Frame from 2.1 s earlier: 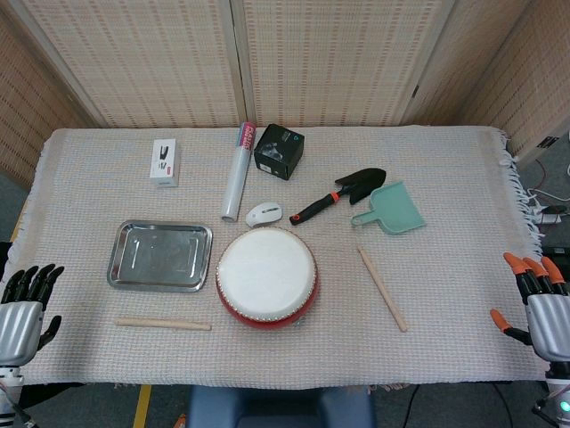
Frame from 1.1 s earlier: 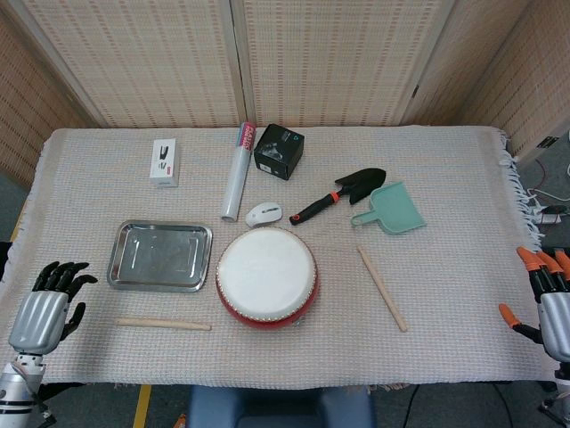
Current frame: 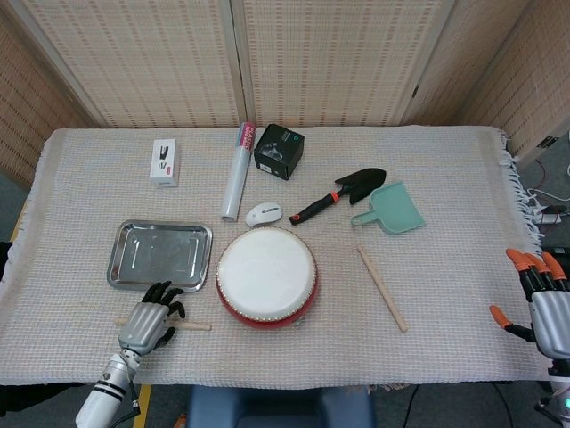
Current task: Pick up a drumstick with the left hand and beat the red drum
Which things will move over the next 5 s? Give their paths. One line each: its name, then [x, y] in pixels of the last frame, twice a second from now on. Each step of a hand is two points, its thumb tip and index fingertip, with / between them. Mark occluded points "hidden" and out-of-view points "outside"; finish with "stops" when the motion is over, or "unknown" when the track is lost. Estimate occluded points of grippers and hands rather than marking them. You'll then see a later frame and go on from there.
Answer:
wooden drumstick: [163, 324] [163, 324] [163, 325] [166, 323] [168, 318] [161, 312] [151, 306] [152, 309] [154, 315] [157, 323] [162, 331]
left hand: [173, 329]/[183, 317] [179, 333]/[187, 322] [178, 332]/[186, 322] [179, 332]/[187, 325] [176, 329]/[181, 321] [156, 316]/[163, 306] [127, 299]/[142, 289] [127, 302]/[144, 288] [124, 300]/[150, 283] [140, 321]/[158, 299] [163, 342]/[171, 322]

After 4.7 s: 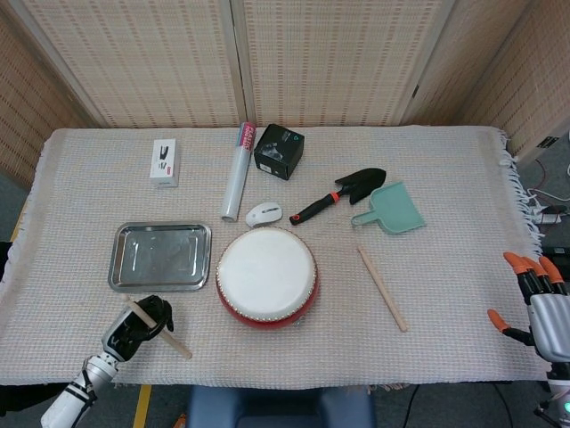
wooden drumstick: [159, 327] [164, 333] [167, 337] [168, 337] [169, 336] [170, 340] [171, 352] [175, 361] [180, 364] [179, 359] [164, 324]
left hand: [150, 335]/[160, 308] [171, 346]/[179, 332] [185, 353]/[190, 346] [187, 352]/[191, 347] [191, 355]/[192, 348] [198, 361]/[187, 358] [203, 368]/[185, 364] [209, 369]/[186, 366] [209, 359]/[189, 363] [204, 347]/[187, 356] [182, 306]/[168, 314]

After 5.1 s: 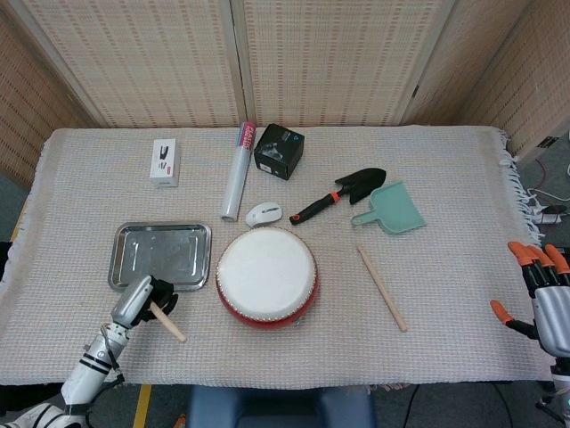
wooden drumstick: [160, 316] [175, 270] [189, 251] [194, 251] [194, 244] [194, 239] stops
left hand: [176, 296]/[164, 304] [175, 242]/[166, 254] [190, 229]/[182, 240] [196, 232]/[189, 243] [195, 225]/[189, 236] [195, 219]/[189, 230] stops

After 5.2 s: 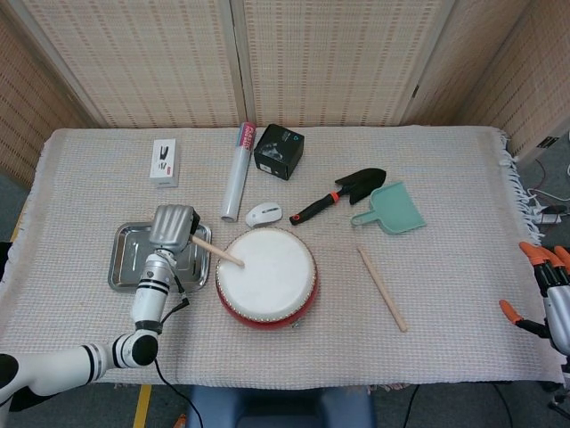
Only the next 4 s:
wooden drumstick: [196, 240] [196, 234] [196, 237] [173, 234] [158, 235] [165, 233] [176, 230] [180, 233] [184, 231]
left hand: [199, 218]/[191, 230] [199, 215]/[191, 226] [197, 217]/[190, 228] [173, 217]/[167, 227] [156, 220]/[150, 230] [162, 230]/[162, 226] [169, 240]/[176, 210] [170, 243]/[176, 198] [167, 246]/[173, 194]
right hand: [501, 302]/[522, 243] [502, 302]/[523, 244] [504, 302]/[523, 244] [507, 303]/[527, 245] [508, 302]/[528, 245] [509, 302]/[531, 245] [512, 302]/[534, 245] stops

